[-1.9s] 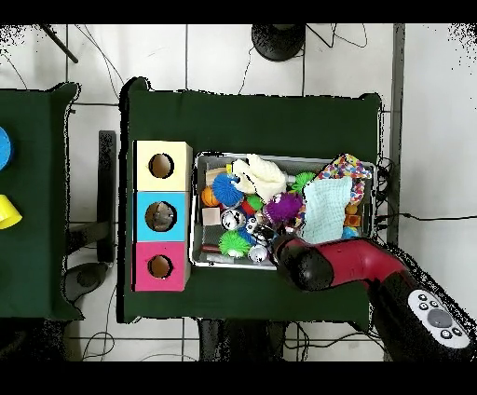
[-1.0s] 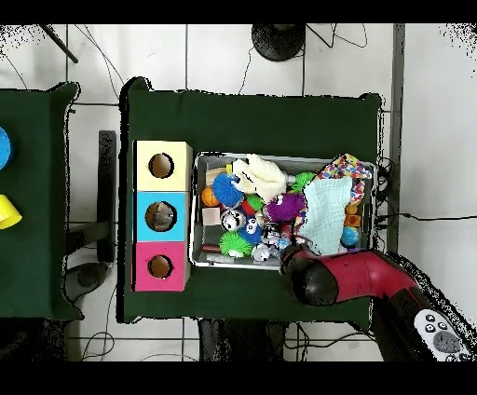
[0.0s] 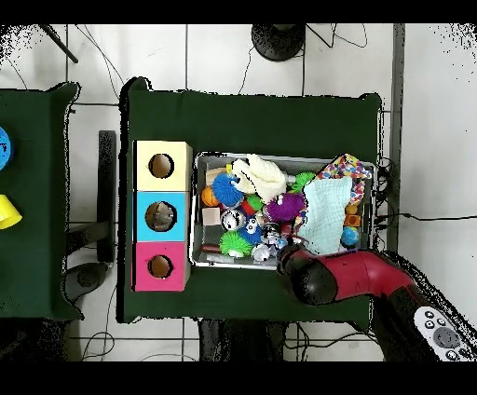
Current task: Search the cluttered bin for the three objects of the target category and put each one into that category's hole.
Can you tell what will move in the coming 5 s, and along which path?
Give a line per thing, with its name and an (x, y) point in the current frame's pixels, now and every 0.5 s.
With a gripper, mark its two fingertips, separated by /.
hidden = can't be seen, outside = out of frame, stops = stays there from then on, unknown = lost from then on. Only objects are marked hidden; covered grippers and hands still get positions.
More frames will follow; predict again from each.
gripper: (283, 252)/(287, 238) (265, 246)/(268, 232) (252, 242)/(253, 228) (253, 247)/(250, 232) (261, 252)/(253, 240) (280, 251)/(269, 241) (287, 250)/(274, 245) (285, 251)/(271, 247) (289, 251)/(276, 248) (288, 254)/(275, 251) (282, 257)/(272, 255)

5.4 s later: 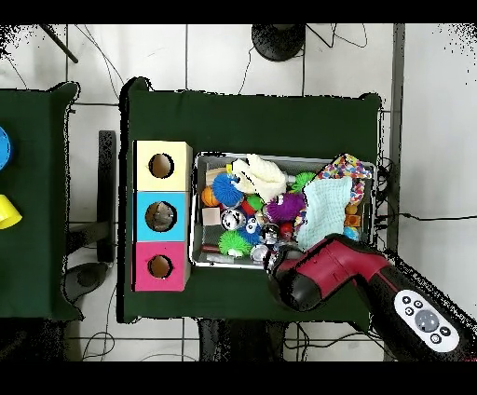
small white bottle with blue label: (282, 247) (284, 244) (282, 233) (253, 227) (216, 222) (170, 211) (148, 193) (143, 180) (147, 172) (164, 171) (171, 177)
gripper: (282, 257)/(276, 256) (284, 257)/(278, 256) (283, 251)/(276, 249) (258, 243)/(251, 241) (214, 240)/(207, 239) (182, 233)/(174, 232) (159, 212)/(151, 211) (143, 196)/(135, 195) (147, 185)/(138, 184) (168, 183)/(160, 182) (175, 188)/(168, 188)

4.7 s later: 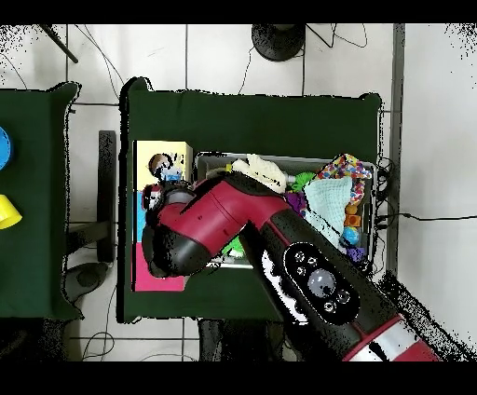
small white bottle with blue label: (171, 174) (171, 180) (171, 186) (170, 182) (163, 183) (161, 183) (161, 183) (165, 183) (178, 180) (182, 182) (175, 188)
gripper: (173, 183)/(165, 183) (174, 191)/(166, 191) (173, 195)/(166, 196) (173, 191)/(166, 191) (168, 192)/(161, 192) (165, 193)/(158, 194) (165, 193)/(158, 194) (168, 192)/(161, 193) (179, 190)/(172, 190) (186, 192)/(179, 192) (177, 197)/(170, 197)

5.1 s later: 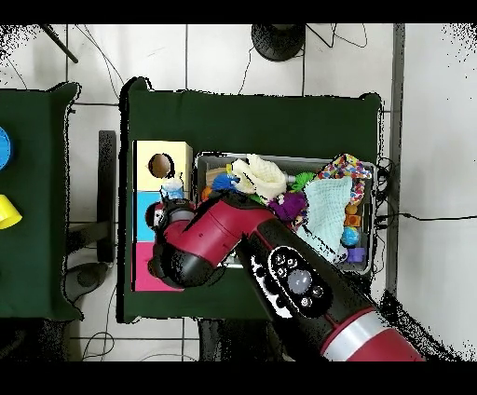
small white bottle with blue label: (173, 189) (162, 196) (162, 202) (163, 203) (167, 203) (162, 215) stops
gripper: (175, 199)/(167, 199) (165, 205)/(158, 206) (166, 213)/(159, 214) (171, 213)/(155, 215) (181, 218)/(165, 217) (182, 220)/(166, 219) (172, 224)/(156, 223) (181, 224)/(164, 221) (184, 213)/(171, 203) (197, 192)/(193, 175) (199, 186)/(198, 168)

